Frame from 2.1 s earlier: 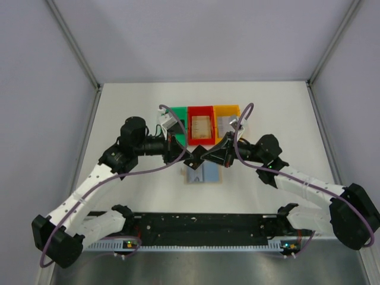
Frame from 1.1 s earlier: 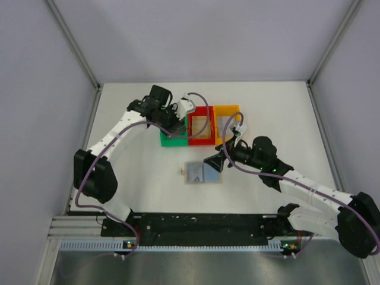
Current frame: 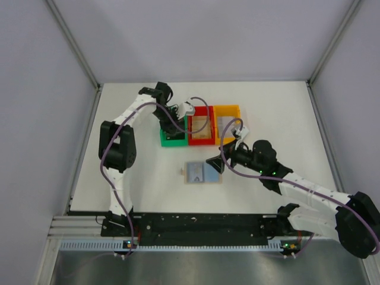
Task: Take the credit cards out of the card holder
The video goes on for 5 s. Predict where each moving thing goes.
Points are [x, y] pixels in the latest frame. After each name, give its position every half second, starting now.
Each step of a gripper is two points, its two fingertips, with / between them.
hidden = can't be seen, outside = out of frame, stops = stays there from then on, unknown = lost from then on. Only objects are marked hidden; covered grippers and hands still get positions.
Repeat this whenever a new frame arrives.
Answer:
robot's left gripper: [174, 135]/[174, 135] [172, 125]/[174, 130] [175, 122]/[187, 132] [186, 158]/[193, 160] [192, 169]/[196, 169] [192, 172]/[192, 172] stops
robot's right gripper: [207, 160]/[218, 148] [207, 160]/[219, 149] [204, 166]/[217, 157] [201, 168]/[211, 166] [198, 167]/[204, 167] [199, 170]/[203, 171] [203, 172]/[203, 172] stops

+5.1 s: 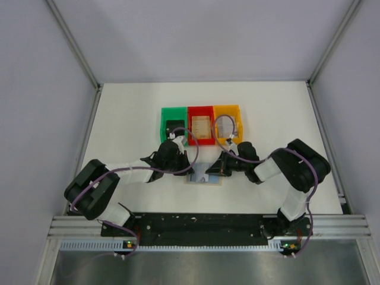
silver credit card: [202, 173] [214, 165] [226, 152] [227, 141] [228, 130] stops
robot's left gripper: [194, 172]/[194, 172] [192, 172]/[192, 172] [174, 151]/[187, 153] [139, 137]/[159, 141] [125, 142]/[146, 144] [124, 142]/[144, 143] [125, 142]/[145, 143] [126, 142]/[147, 143] [122, 142]/[143, 142] stops
robot's right gripper: [206, 172]/[206, 172] [216, 170]/[216, 170] [229, 150]/[229, 150] [232, 131]/[232, 131] [232, 128]/[232, 128] [230, 132]/[230, 132] [228, 135]/[227, 130] [227, 116]/[232, 104] [201, 161]/[210, 147] [187, 175]/[195, 166] [189, 178]/[196, 171]

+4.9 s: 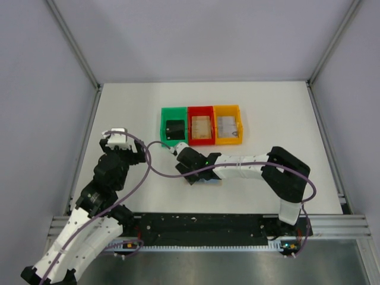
card holder with clear sleeves: [203, 173] [204, 173] [205, 172] [205, 170] [205, 170] [206, 170] [207, 170] [209, 170] [211, 169] [212, 168] [214, 171]
black credit card: hidden hidden hidden [198, 174] hidden hidden [200, 173] [203, 173] [205, 173] stops
robot's left gripper: [122, 142]/[142, 142] [123, 142]/[144, 143] [131, 144]/[151, 145] [152, 153]/[168, 153] [146, 154]/[163, 152] [134, 149]/[152, 148] [151, 157]/[167, 156] [163, 162]/[177, 162] [185, 167]/[194, 168] [200, 171]/[203, 172] [200, 176]/[200, 176]
robot's right gripper: [189, 178]/[196, 170] [193, 180]/[197, 175] [199, 178]/[199, 178] [199, 177]/[205, 171] [196, 182]/[203, 174] [200, 178]/[200, 178] [202, 175]/[202, 175] [212, 173]/[212, 173] [214, 165]/[214, 165] [215, 167]/[215, 167] [221, 171]/[221, 171]

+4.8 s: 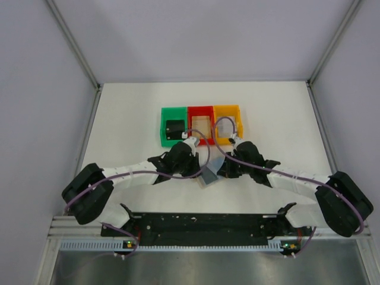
robot's left gripper: [200, 173]/[202, 173] [198, 179]/[198, 179] [195, 180]/[195, 180] [192, 179]/[192, 179] [189, 179]/[189, 179] [191, 173]/[192, 174] [185, 182]/[185, 182] [184, 182]/[184, 182] [184, 182]/[184, 182] [184, 181]/[184, 181] [191, 172]/[191, 172]
robot's right gripper: [218, 173]/[218, 173] [229, 171]/[232, 171] [212, 166]/[218, 165] [206, 175]/[209, 174] [204, 176]/[206, 176] [200, 178]/[208, 174] [197, 184]/[206, 177] [196, 186]/[206, 176] [200, 182]/[205, 177] [202, 177]/[206, 173] [211, 175]/[215, 175]

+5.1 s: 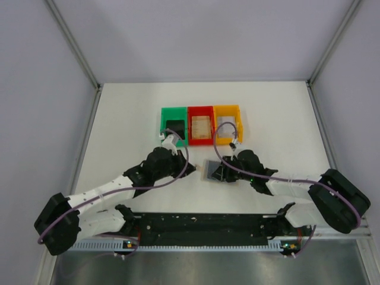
card holder with clear sleeves: [221, 172] [222, 172] [221, 172] [217, 171] [213, 172] [213, 172] [213, 172] [214, 173] stops
black credit card: [214, 170] [214, 170] [213, 170] [209, 170] [204, 172] [204, 172] [205, 172] [207, 173] stops
robot's left gripper: [195, 168]/[195, 168] [206, 166]/[209, 166] [208, 170]/[208, 170] [207, 174]/[207, 174] [191, 179]/[193, 179] [196, 170]/[205, 168] [197, 172]/[207, 170] [201, 173]/[209, 171] [209, 170]/[216, 167] [221, 162]/[228, 160] [216, 158]/[226, 156]
robot's right gripper: [212, 175]/[216, 174] [216, 173]/[221, 173] [216, 171]/[219, 172] [213, 172]/[215, 172] [208, 171]/[210, 171] [218, 165]/[221, 165] [218, 169]/[221, 169] [217, 169]/[220, 169] [217, 170]/[220, 170] [226, 161]/[230, 161] [229, 166]/[235, 166]

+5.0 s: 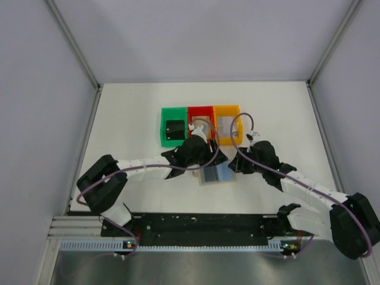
card holder with clear sleeves: [217, 173] [215, 173] [208, 175] [207, 177] [207, 177] [207, 177] [210, 178] stops
black credit card: [210, 173] [207, 173] [200, 174] [199, 174] [199, 175] [200, 175] [204, 176] [208, 176] [213, 175] [216, 176] [218, 177]
robot's left gripper: [218, 159]/[227, 157] [203, 173]/[211, 171] [184, 175]/[192, 173] [187, 174]/[195, 172] [190, 174]/[200, 172] [193, 174]/[203, 172] [197, 176]/[207, 175] [205, 174]/[214, 173] [213, 173]/[221, 172] [220, 174]/[228, 173] [215, 169]/[224, 168]
robot's right gripper: [229, 165]/[236, 165] [227, 171]/[230, 171] [219, 179]/[221, 179] [210, 169]/[212, 169] [214, 175]/[215, 175] [214, 175]/[215, 175] [214, 175]/[215, 175] [213, 175]/[215, 176] [215, 174]/[217, 175] [225, 172]/[228, 172] [224, 172]/[227, 172]

